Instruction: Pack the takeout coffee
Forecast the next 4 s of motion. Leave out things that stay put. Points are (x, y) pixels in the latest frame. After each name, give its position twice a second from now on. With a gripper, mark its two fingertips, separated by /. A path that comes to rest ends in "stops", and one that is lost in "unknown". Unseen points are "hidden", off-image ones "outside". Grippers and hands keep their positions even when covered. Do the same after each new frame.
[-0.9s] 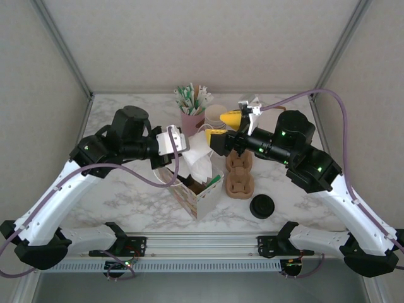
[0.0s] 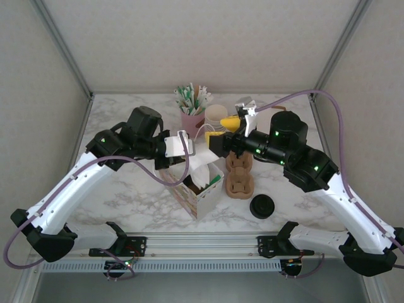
white paper napkin: (201, 164) (195, 169) (190, 174) stops
robot's left gripper: (184, 150)/(184, 153) (182, 145)/(184, 158) (173, 136)/(178, 151) (120, 99)/(148, 109) (77, 125)/(101, 110) (85, 153)/(107, 140) (90, 161)/(111, 149) (94, 156)/(115, 144) (107, 150)/(129, 143)
robot's right gripper: (206, 134)/(221, 123) (205, 136)/(220, 125) (201, 144)/(211, 139) (218, 133)/(236, 125) (275, 123)/(304, 129) (277, 141)/(302, 148) (275, 152)/(297, 158) (267, 148)/(288, 151) (264, 147)/(285, 149)

